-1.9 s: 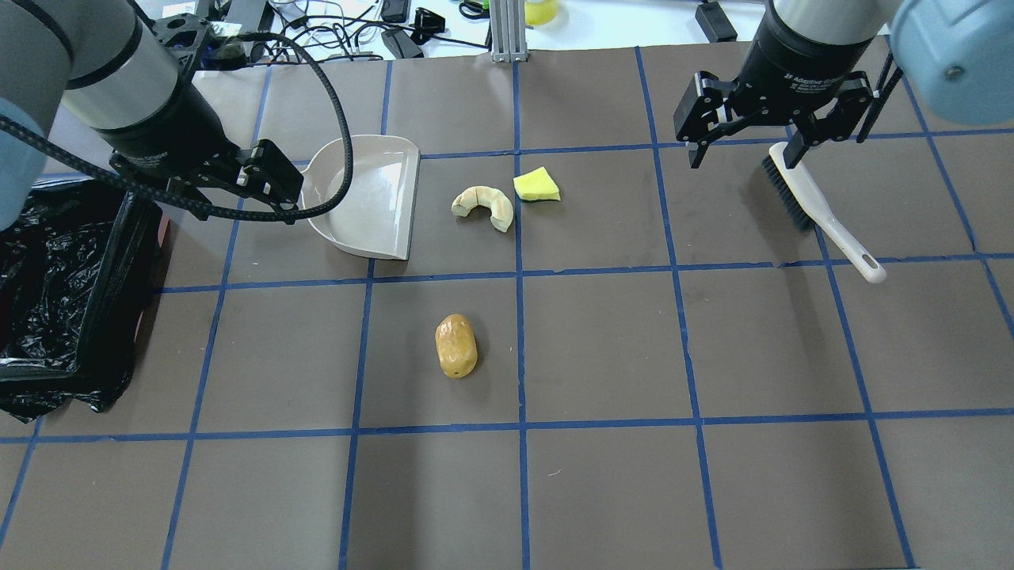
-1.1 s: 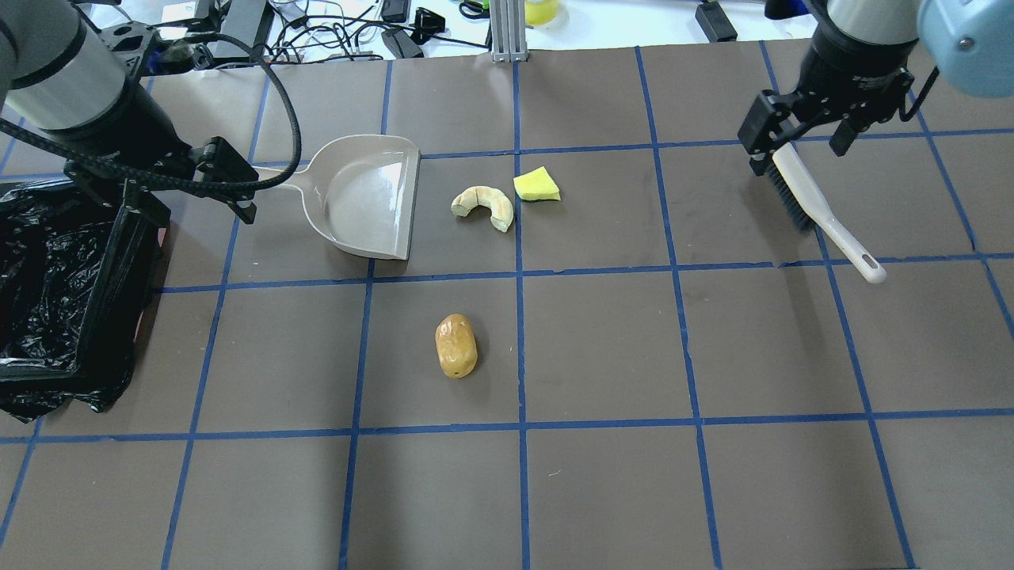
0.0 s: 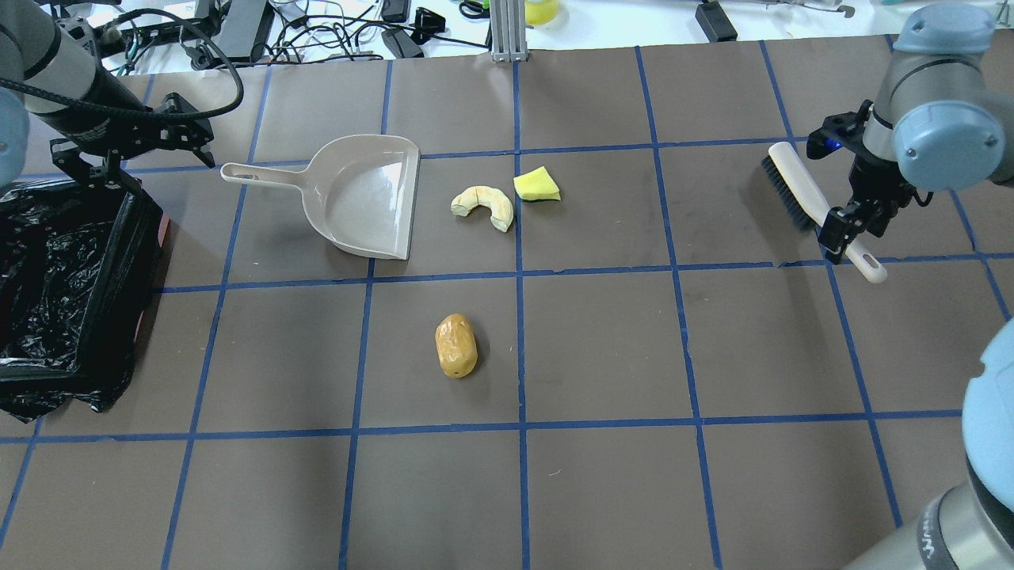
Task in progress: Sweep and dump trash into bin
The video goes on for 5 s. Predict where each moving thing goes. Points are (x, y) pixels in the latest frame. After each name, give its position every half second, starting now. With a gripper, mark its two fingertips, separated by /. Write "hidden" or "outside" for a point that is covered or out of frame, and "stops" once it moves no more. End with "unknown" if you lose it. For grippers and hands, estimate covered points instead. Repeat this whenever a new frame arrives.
white hand brush with black bristles: (814, 206) (814, 206) (814, 206) (801, 207) (814, 187) (752, 184) (669, 206) (591, 222) (529, 217) (489, 215) (457, 213)
yellow sponge piece: (537, 185) (537, 185) (537, 185) (537, 185) (537, 185) (537, 185) (537, 185) (537, 185) (505, 181) (468, 179) (434, 179)
robot's left gripper: (145, 193)/(211, 165) (182, 220)/(220, 169) (212, 209)/(225, 161) (243, 198)/(247, 152) (261, 195)/(263, 148) (273, 198)/(275, 154) (275, 205)/(278, 164) (278, 195)/(279, 178) (267, 188)/(269, 171) (279, 189)/(283, 172) (283, 190)/(287, 173)
robot's right gripper: (833, 261)/(873, 236) (834, 276)/(869, 255) (840, 272)/(865, 259) (845, 267)/(862, 258) (848, 251)/(864, 246) (767, 246)/(785, 243) (664, 267)/(682, 267) (586, 286)/(604, 287) (522, 282)/(539, 282) (482, 281)/(499, 282) (452, 283)/(468, 285)

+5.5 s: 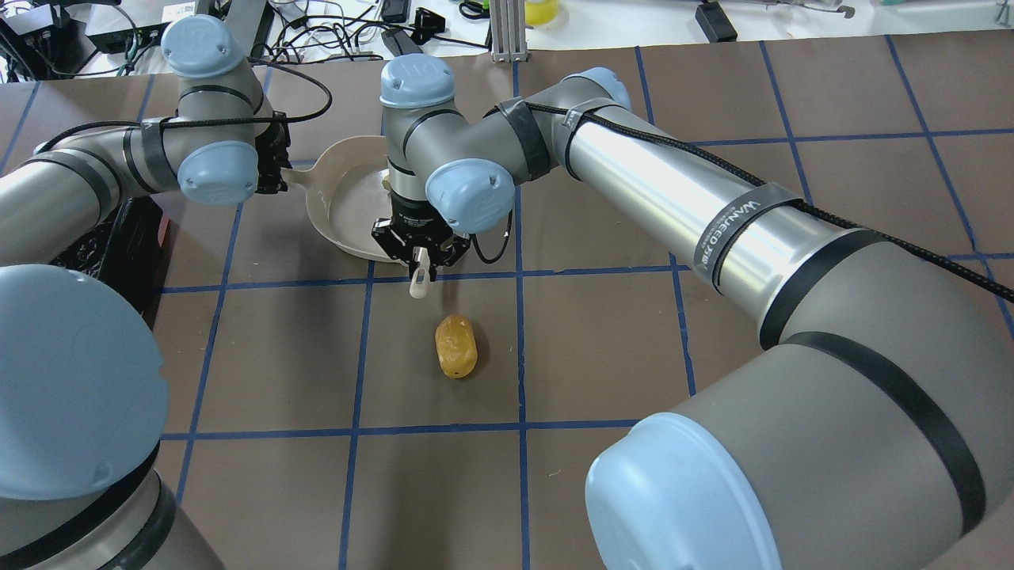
beige dustpan: (352, 193) (352, 193) (351, 194) (346, 211) (340, 227) (336, 255) (338, 302) (339, 317) stops
white hand brush with black bristles: (423, 212) (397, 215) (390, 214) (443, 270) (497, 325) (525, 376) (497, 411) (468, 423) (441, 410) (416, 382) (390, 352)
pale curved bread piece: hidden (363, 207) (348, 205) (343, 221) (338, 237) (335, 264) (337, 310) (342, 326) stops
yellow sponge piece: (398, 179) hidden hidden hidden hidden (369, 225) (369, 271) (371, 285) (372, 285) hidden hidden
robot's left gripper: (283, 190)/(287, 174) (283, 190)/(287, 173) (282, 190)/(287, 173) (280, 187)/(284, 170) (261, 192)/(267, 175) (255, 247)/(261, 228) (257, 298)/(263, 279) (261, 315)/(265, 296) stops
robot's right gripper: (415, 276)/(431, 279) (386, 278)/(402, 280) (378, 273)/(396, 275) (438, 274)/(456, 274) (503, 347)/(524, 347) (524, 448)/(545, 450) (494, 477)/(515, 480) (448, 491)/(468, 497) (421, 473)/(440, 479) (393, 443)/(411, 448) (367, 412)/(385, 415)

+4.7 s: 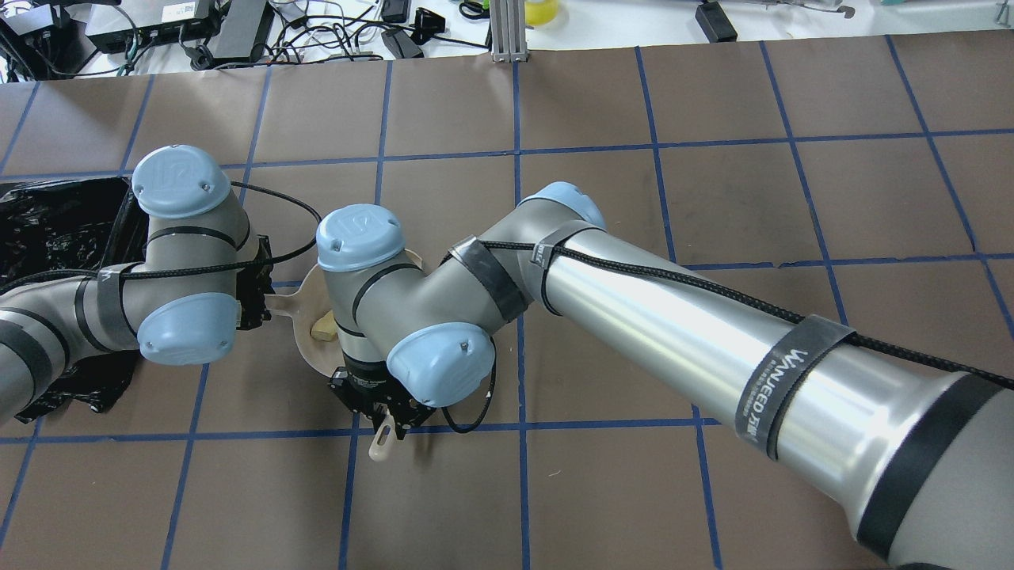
beige dustpan: (344, 315) (344, 315) (343, 314) (342, 303) (344, 257) (292, 202) (209, 193) (121, 194) (57, 233) (26, 252) (7, 260)
white hand brush with black bristles: (406, 370) (383, 344) (405, 325) (492, 278) (642, 210) (773, 179) (810, 187) (820, 203) stops
pale curved bread piece: (344, 328) (342, 327) (344, 325) (347, 313) (348, 269) (299, 216) (215, 208) (126, 210) (49, 244) hidden hidden
yellow sponge piece: hidden hidden hidden (351, 274) (349, 230) (297, 180) (212, 171) (124, 171) (48, 202) hidden hidden
golden-brown potato: hidden hidden hidden (386, 269) (385, 221) (328, 160) (243, 149) (156, 150) (87, 188) (46, 217) (14, 239)
robot's left gripper: (266, 318)/(269, 299) (265, 317)/(269, 298) (265, 315)/(269, 296) (265, 311)/(269, 292) (265, 266)/(268, 246) (209, 224)/(211, 204) (132, 205)/(133, 184) (28, 209)/(31, 187) outside outside outside
robot's right gripper: (383, 430)/(401, 435) (365, 407)/(383, 410) (397, 396)/(415, 397) (484, 351)/(504, 349) (638, 278)/(659, 277) (787, 240)/(808, 239) (844, 249)/(863, 247) (842, 267)/(860, 265) (840, 270)/(858, 268) stops

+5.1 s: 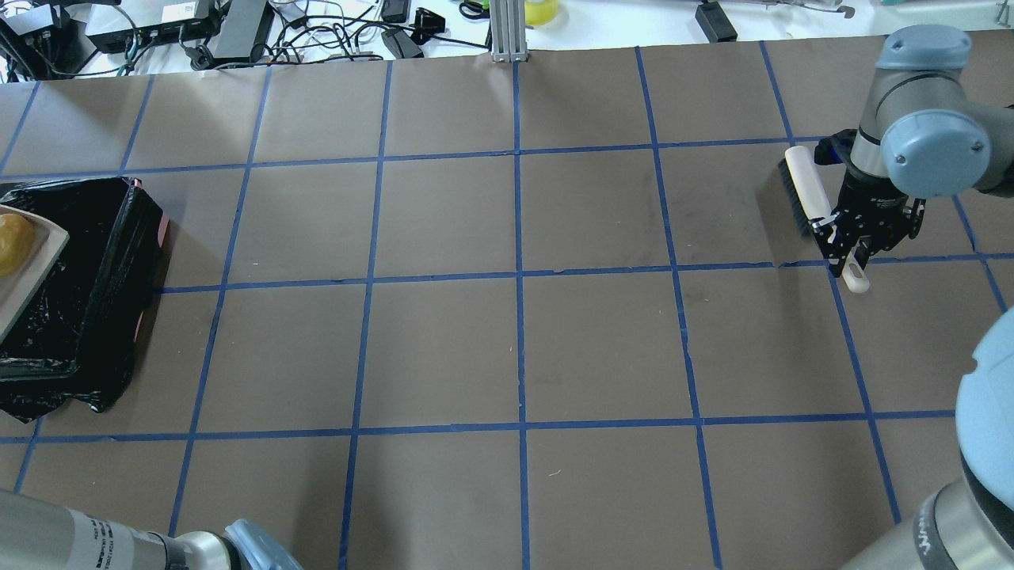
beige dustpan: (3, 261) (2, 240) (3, 223) (2, 217) (2, 208) (2, 196) (2, 177) (4, 156) (5, 135) (83, 147) (162, 160)
pale curved bread piece: hidden hidden (2, 272) (65, 288) (88, 299) (85, 306) stops
yellow sponge piece: hidden (3, 231) (8, 230) (3, 240) (0, 233) (0, 218) (12, 226) (29, 243) (46, 259) stops
golden-brown potato: (6, 244) (65, 255) (103, 242) stops
robot's left gripper: outside outside outside outside outside outside outside outside outside outside (29, 87)/(50, 70)
robot's right gripper: (836, 275)/(854, 272) (830, 274)/(859, 270) (822, 256)/(868, 251) (842, 180)/(914, 176) (818, 128)/(905, 123) (719, 135)/(809, 133) (702, 141)/(792, 141) (697, 141)/(788, 142) (690, 141)/(779, 144) stops

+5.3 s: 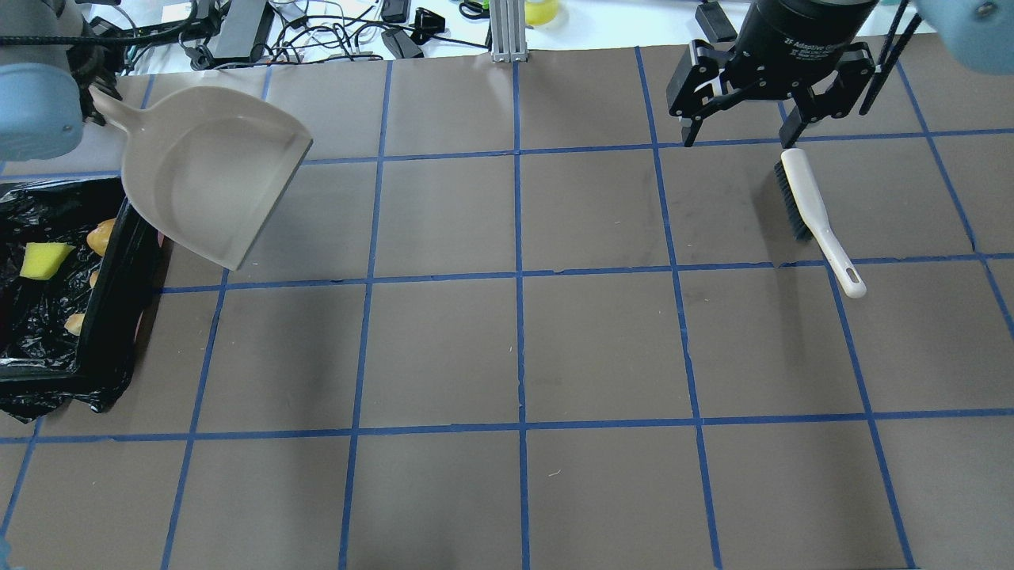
beige dustpan: (203, 166) (281, 184) (322, 192) (352, 198) (361, 200) (357, 196) (348, 196) stops
robot's left gripper: (101, 122)/(115, 103) (188, 166)/(197, 147) (259, 183)/(265, 166) (285, 188)/(291, 172) (289, 189)/(295, 173) (286, 185)/(292, 169) (273, 184)/(279, 168) (273, 187)/(279, 171) (273, 188)/(278, 171) (265, 188)/(275, 154) (240, 165)/(264, 119)

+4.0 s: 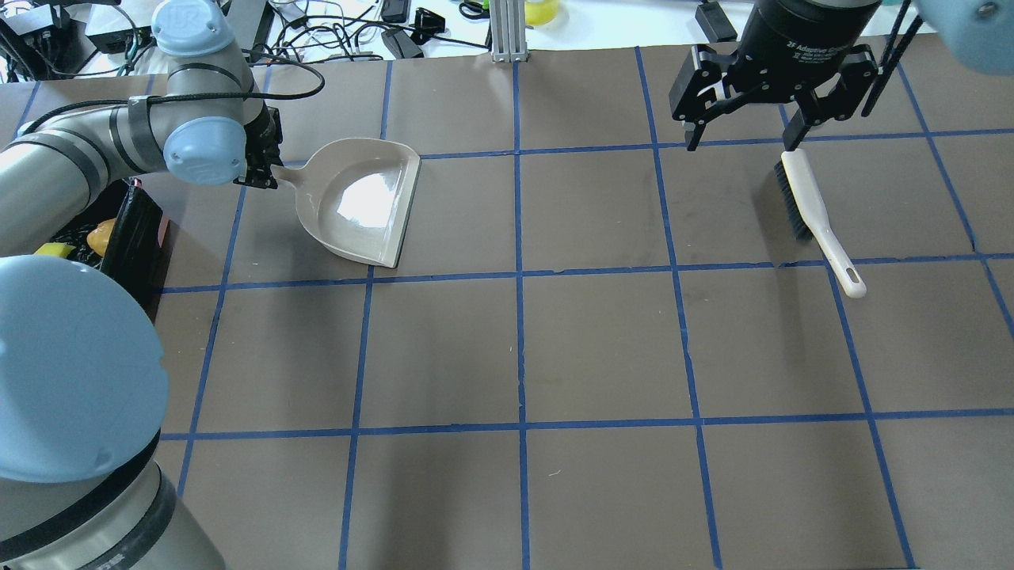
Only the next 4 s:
robot's left gripper: (273, 188)/(278, 171) (265, 187)/(275, 154) (239, 164)/(263, 118) (194, 163)/(244, 122) (193, 172)/(256, 141) (193, 161)/(262, 139) (188, 180)/(262, 163) (212, 205)/(287, 189) (228, 205)/(305, 190)

